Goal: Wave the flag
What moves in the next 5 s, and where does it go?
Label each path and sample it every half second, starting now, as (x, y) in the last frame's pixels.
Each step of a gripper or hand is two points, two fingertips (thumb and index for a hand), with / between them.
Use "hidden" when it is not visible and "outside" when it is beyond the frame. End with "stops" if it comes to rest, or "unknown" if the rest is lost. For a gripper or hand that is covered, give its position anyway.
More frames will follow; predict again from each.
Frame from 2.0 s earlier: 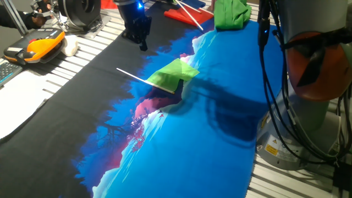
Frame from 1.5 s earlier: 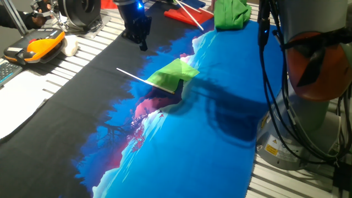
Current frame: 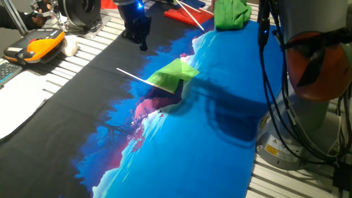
green flag on white stick: (167, 77) (167, 77) (167, 77) (167, 77) (167, 77) (167, 77) (167, 77) (167, 79) (167, 80) (167, 81) (164, 86)
rolled green flag on white stick: (183, 8) (183, 8) (183, 8) (182, 8) (181, 9) (181, 9) (177, 14) (167, 25) (158, 36) (156, 37) (160, 41)
human hand on the left: (45, 19)/(50, 7) (38, 15)/(42, 5) (28, 9)/(31, 3) (25, 7)/(28, 2) (23, 6)/(26, 1) (20, 4)/(24, 1) (19, 4)/(24, 1) (19, 6)/(26, 2) (19, 7)/(27, 2) (17, 10)/(26, 4) (14, 13)/(24, 6)
gripper: (144, 49)/(144, 49) (144, 49)/(144, 49) (144, 49)/(144, 49) (144, 49)/(144, 49) (140, 52)/(142, 50) (132, 58)/(138, 54) (132, 65)/(136, 62) (134, 63)/(134, 63) (133, 64)/(133, 64) (123, 71)/(128, 67) (124, 79)/(128, 75)

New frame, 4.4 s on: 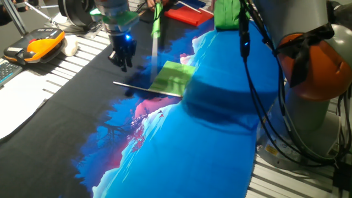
green flag on white stick: (167, 80) (164, 85) (163, 87) (163, 87) (163, 87) (163, 87) (163, 87) (163, 87) (163, 87) (163, 87) (165, 90)
rolled green flag on white stick: (156, 36) (159, 40) (162, 23) (165, 8) (168, 11) (169, 14) stops
human hand on the left: (18, 9)/(26, 3) (15, 12)/(25, 5) (17, 19)/(28, 15) (18, 21)/(30, 15) (19, 21)/(31, 12) stops
gripper: (125, 70)/(129, 66) (124, 78)/(128, 74) (126, 86)/(131, 82) (130, 92)/(134, 88) (131, 95)/(135, 91) (132, 96)/(135, 92) (133, 94)/(133, 94) stops

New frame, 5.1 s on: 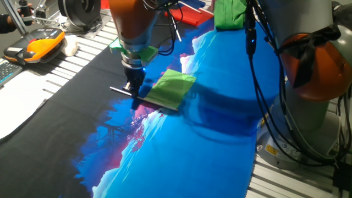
green flag on white stick: (166, 90) (162, 86) (162, 83) (166, 74) (169, 61) (171, 46) (171, 45) (172, 56) (169, 64) (166, 71) (162, 77)
human hand on the left: (20, 21)/(32, 10) (15, 16)/(27, 11) (11, 6)/(18, 2) outside outside outside outside outside outside outside outside
gripper: (134, 96)/(135, 96) (130, 88)/(131, 87) (132, 76)/(133, 75) (137, 60)/(138, 59) (140, 39)/(140, 39) (140, 31)/(140, 31) (139, 36)/(140, 36) (140, 43)/(141, 42) (139, 45)/(140, 45) (139, 48)/(140, 48) (139, 49)/(140, 49)

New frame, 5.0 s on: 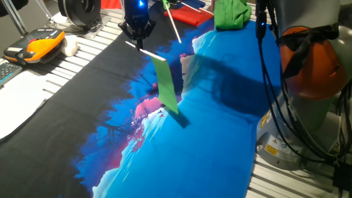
green flag on white stick: (162, 77) (158, 81) (160, 79) (162, 77) (164, 75) (167, 70) (170, 63) (171, 54) (171, 49) (169, 59) (146, 65)
rolled green flag on white stick: (170, 15) (167, 15) (165, 14) (164, 13) (162, 13) (163, 13) (163, 13) (162, 11) (160, 8) (162, 6) (166, 9)
gripper: (139, 49)/(140, 49) (139, 49)/(140, 49) (139, 48)/(140, 48) (139, 48)/(141, 48) (140, 47)/(141, 47) (140, 46)/(141, 46) (141, 41)/(142, 41) (141, 36)/(142, 36) (140, 35)/(141, 34) (139, 46)/(139, 45) (137, 51)/(138, 50)

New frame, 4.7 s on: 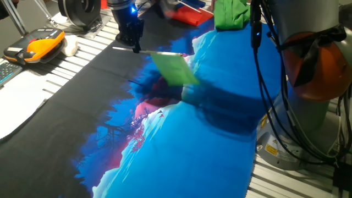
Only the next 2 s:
green flag on white stick: (168, 67) (131, 64) (105, 67) (100, 74) (100, 74)
rolled green flag on white stick: (164, 6) (167, 12) (166, 15) (160, 15) (160, 15)

